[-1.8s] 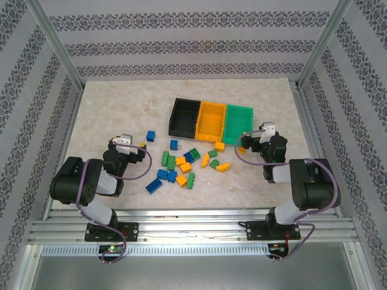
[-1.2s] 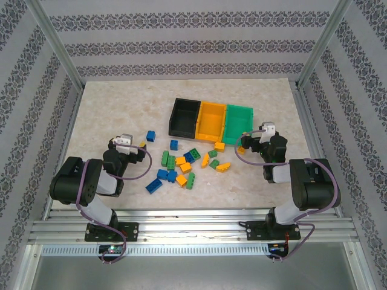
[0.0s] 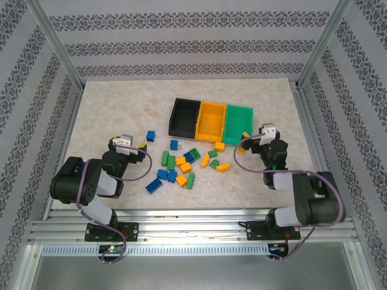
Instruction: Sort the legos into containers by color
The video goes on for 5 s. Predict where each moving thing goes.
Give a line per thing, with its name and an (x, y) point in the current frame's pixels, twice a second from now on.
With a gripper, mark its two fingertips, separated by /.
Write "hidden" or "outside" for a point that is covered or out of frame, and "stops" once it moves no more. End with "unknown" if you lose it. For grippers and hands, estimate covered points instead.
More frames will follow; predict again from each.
long blue brick: (154, 186) (154, 186) (154, 186) (154, 186) (154, 186) (154, 188) hidden hidden hidden (208, 123) (207, 121)
robot's left gripper: (122, 137)/(142, 142) (115, 124)/(137, 129) (125, 132)/(142, 129) (142, 177)/(160, 170) (147, 185)/(167, 187) (146, 183)/(161, 186) (155, 186)/(162, 187) (177, 154)/(183, 155) (214, 118)/(219, 120) (200, 123)/(213, 129) (184, 146)/(198, 152)
robot's right gripper: (246, 132)/(267, 130) (255, 117)/(275, 119) (232, 130)/(247, 132) (219, 144)/(238, 144) (220, 144)/(239, 144) (221, 144)/(240, 144) (223, 142)/(242, 143) (228, 139)/(247, 142) (241, 138)/(258, 145) (240, 139)/(257, 145) (235, 142)/(252, 148)

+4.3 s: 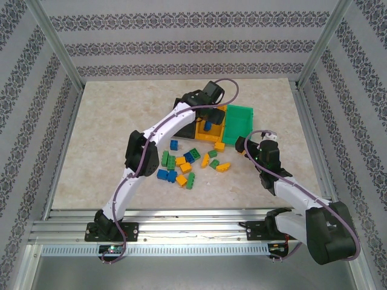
square green brick: (195, 154) hidden hidden hidden hidden hidden hidden hidden (182, 115) stops
robot's left gripper: (205, 113)/(218, 118) (186, 141)/(199, 146) (189, 145)/(202, 153) (189, 145)/(200, 155) (191, 148)/(200, 156) (191, 149)/(197, 155) (186, 134)/(194, 140) (176, 114)/(191, 120) (166, 142)/(181, 147) (171, 151)/(183, 156) (174, 148)/(185, 153)
robot's right gripper: (241, 138)/(258, 145) (236, 141)/(254, 148) (235, 140)/(252, 147) (235, 140)/(252, 146) (235, 139)/(253, 145) (235, 139)/(253, 145) (235, 139)/(252, 146) (235, 139)/(252, 146) (238, 141)/(253, 147) (237, 153)/(249, 157) (236, 152)/(249, 156)

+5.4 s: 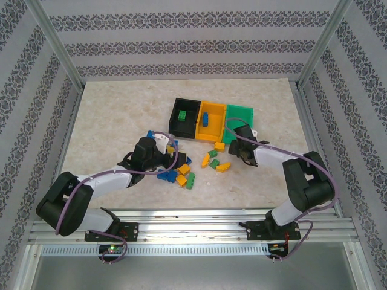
small orange brick: hidden hidden hidden (240, 136) (238, 129) (236, 122) (236, 121) (236, 121) (236, 121) hidden (232, 120)
curved orange brick: (223, 167) (223, 167) (223, 167) (223, 167) (223, 167) (223, 167) (222, 174) (220, 181) hidden hidden (241, 122)
robot's right gripper: (235, 148)/(247, 152) (239, 148)/(244, 150) (240, 158)/(245, 159) (238, 137)/(244, 139) (223, 133)/(236, 135) (214, 163)/(226, 160) (210, 170)/(222, 166) (210, 184)/(222, 178) (211, 180)/(216, 178) (229, 129)/(235, 130) (215, 138)/(227, 138)

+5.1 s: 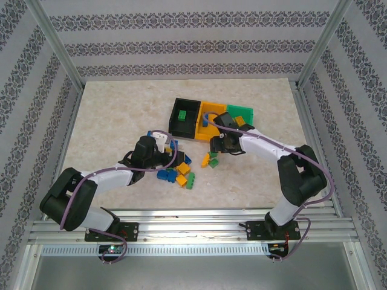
curved orange brick: (205, 160) (205, 160) (205, 160) (205, 160) (205, 160) (205, 160) (205, 159) (204, 159) (206, 156) (234, 127) hidden
robot's right gripper: (215, 147)/(227, 147) (214, 148)/(226, 148) (214, 147)/(222, 147) (231, 126)/(240, 127) (226, 126)/(237, 128) (202, 154)/(213, 152) (198, 162)/(209, 160) (198, 160)/(209, 158) (200, 154)/(206, 153) (234, 124)/(241, 125) (232, 128)/(240, 130)

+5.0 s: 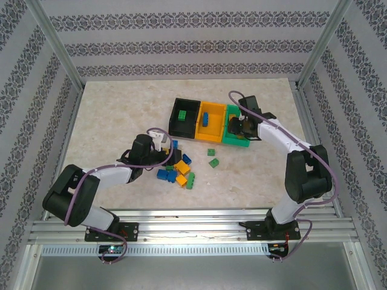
long green brick: hidden hidden (165, 158) (165, 158) (164, 159) hidden hidden (181, 121) (187, 122) hidden (187, 122)
robot's left gripper: (169, 150)/(181, 152) (169, 152)/(181, 153) (161, 147)/(174, 150) (158, 147)/(169, 149) (164, 153)/(168, 154) (162, 153)/(165, 153) (162, 140)/(166, 140) (176, 109)/(181, 110) (178, 119)/(188, 121) (201, 146)/(209, 150) (205, 150)/(215, 154)
robot's right gripper: (232, 128)/(240, 130) (225, 139)/(233, 139) (217, 147)/(226, 146) (217, 144)/(225, 143) (219, 143)/(228, 142) (220, 144)/(228, 143) (218, 146)/(226, 145) (217, 145)/(225, 145) (219, 144)/(227, 145) (223, 144)/(231, 146) (227, 142)/(235, 144)

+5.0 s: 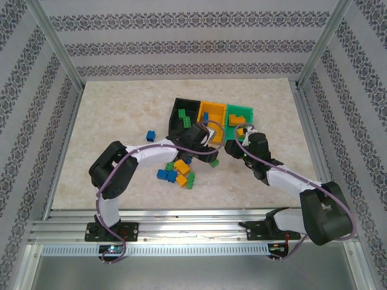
robot's left gripper: (205, 150)/(214, 155) (206, 149)/(216, 153) (206, 150)/(216, 155) (208, 150)/(215, 153) (201, 148)/(206, 150) (186, 121)/(191, 124) (179, 113)/(190, 117) (198, 144)/(207, 152) (207, 160)/(216, 169) (209, 159)/(217, 167) (211, 160)/(215, 164)

